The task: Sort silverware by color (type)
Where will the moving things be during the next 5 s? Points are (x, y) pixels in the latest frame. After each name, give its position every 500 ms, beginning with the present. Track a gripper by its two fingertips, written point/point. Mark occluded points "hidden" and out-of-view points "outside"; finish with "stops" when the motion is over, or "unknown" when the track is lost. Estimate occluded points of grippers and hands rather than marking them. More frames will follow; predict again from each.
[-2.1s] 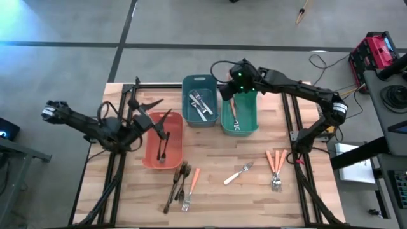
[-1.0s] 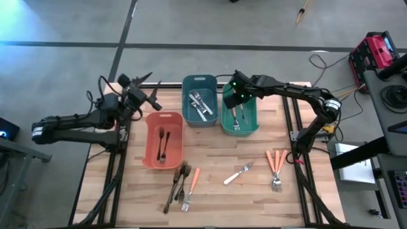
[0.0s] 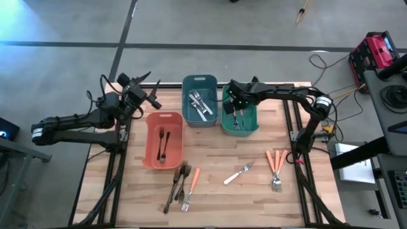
robot's left gripper: (152, 72)/(160, 79) (152, 73)/(160, 80) (152, 73)/(160, 80) (152, 73)/(160, 80) (152, 73)/(160, 80) (164, 88)/(170, 95) (184, 119)/(185, 128) (206, 141)/(207, 150) (223, 151)/(225, 159) (230, 162)/(232, 170) (233, 167)/(235, 178)
robot's right gripper: (236, 107)/(237, 106) (236, 108)/(237, 107) (236, 108)/(236, 107) (235, 107)/(238, 106) (233, 107)/(239, 105) (229, 103)/(234, 100) (228, 122)/(231, 118) (236, 152)/(237, 147) (245, 167)/(244, 160) stops

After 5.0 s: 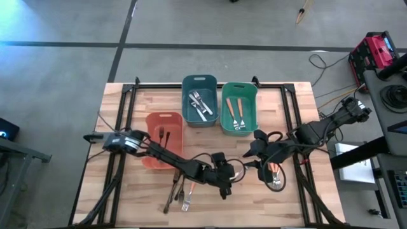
white-handled fork: (238, 173) (238, 173) (238, 173) (238, 172) (231, 169) (220, 155) (205, 127) (197, 110) (197, 104) (196, 97) (199, 96)
robot's left gripper: (233, 167)/(235, 178) (236, 170)/(237, 181) (235, 170)/(237, 178) (235, 171)/(236, 173) (234, 167)/(235, 168) (226, 154)/(226, 155) (204, 125)/(205, 127) (195, 100)/(196, 101) (196, 94)/(197, 95) (193, 92)/(194, 92) (192, 93)/(193, 94)
robot's right gripper: (244, 165)/(243, 158) (244, 164)/(244, 158) (245, 164)/(245, 158) (244, 164)/(244, 158) (245, 170)/(244, 163) (248, 169)/(246, 162) (243, 156)/(241, 148) (234, 126)/(236, 119) (228, 104)/(231, 100) stops

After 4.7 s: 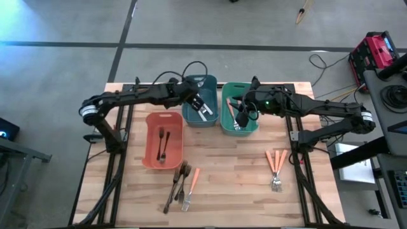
white-handled fork: (196, 95) (201, 97) (204, 99) (207, 102) stops
robot's left gripper: (191, 91)/(192, 92) (193, 94)/(194, 95) (196, 98)/(197, 99) (198, 101)/(199, 102) (197, 100)/(200, 103) (199, 96)/(203, 100) (197, 121)/(199, 127) (181, 134)/(182, 140) (169, 128)/(170, 134) stops
robot's right gripper: (230, 104)/(232, 99) (231, 105)/(233, 100) (232, 106)/(234, 101) (232, 107)/(234, 102) (232, 107)/(234, 103) (234, 109)/(236, 105) (231, 124)/(233, 120) (220, 137)/(222, 133) (223, 154)/(225, 150) (240, 160)/(244, 156) (257, 167)/(260, 163)

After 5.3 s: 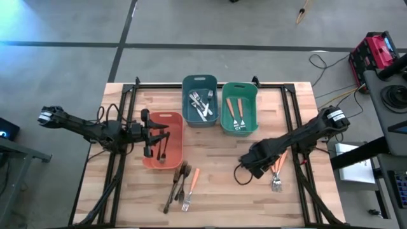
orange-handled fork: (273, 171) (273, 171) (273, 171) (273, 171) (273, 168) (265, 166) (245, 162) (226, 157) (228, 162) (230, 168) (230, 167)
robot's left gripper: (169, 127)/(169, 133) (169, 127)/(169, 133) (169, 127)/(170, 133) (169, 127)/(170, 133) (169, 127)/(170, 133) (169, 127)/(170, 133) (171, 129)/(172, 135) (182, 149)/(180, 155) (208, 158)/(206, 164) (229, 170)/(224, 175) (233, 167)/(229, 171)
robot's right gripper: (267, 166)/(270, 162) (271, 163)/(276, 158) (268, 165)/(274, 159) (266, 165)/(269, 162) (267, 164)/(269, 163) (262, 161)/(264, 160) (235, 160)/(236, 159) (223, 155)/(222, 153) (228, 163)/(226, 161) (230, 168)/(229, 166) (231, 169)/(230, 167)

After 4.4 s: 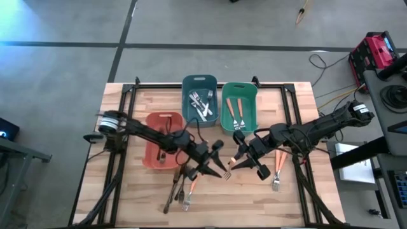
orange-handled fork: (230, 168) (230, 167) (230, 166) (230, 165) (229, 161) (230, 159) (223, 140) (219, 136) (220, 132) (226, 114) (233, 94)
robot's left gripper: (226, 170)/(222, 175) (232, 168)/(228, 173) (231, 165)/(227, 169) (232, 167)/(227, 172) (233, 166)/(229, 170) (232, 166)/(232, 166) (223, 141)/(223, 141) (220, 139)/(220, 139) (220, 139)/(220, 141) (206, 123)/(207, 132) (180, 111)/(183, 121)
robot's right gripper: (230, 168)/(229, 166) (231, 169)/(230, 167) (231, 169)/(230, 167) (230, 165)/(228, 163) (227, 161)/(226, 158) (228, 162)/(224, 155) (227, 142)/(227, 133) (216, 136)/(217, 132) (214, 132)/(214, 131) (221, 111)/(221, 110) (227, 94)/(227, 94)

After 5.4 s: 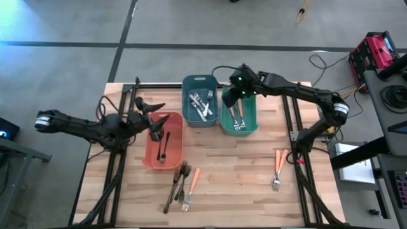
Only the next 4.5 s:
orange-handled fork: (233, 93) (234, 102) (236, 113) (239, 114) stops
robot's left gripper: (166, 105)/(170, 114) (163, 103)/(168, 112) (163, 103)/(168, 112) (163, 103)/(168, 112) (163, 103)/(168, 112) (166, 105)/(171, 114) (181, 122)/(184, 132) (185, 152)/(187, 162) (171, 182)/(174, 192) (160, 192)/(165, 200)
robot's right gripper: (227, 94)/(228, 94) (231, 99)/(232, 99) (230, 103)/(231, 103) (231, 101)/(233, 100) (231, 100)/(234, 99) (226, 101)/(228, 100) (225, 117)/(227, 115) (226, 138)/(227, 135) (224, 139)/(225, 136) (224, 143)/(225, 140)

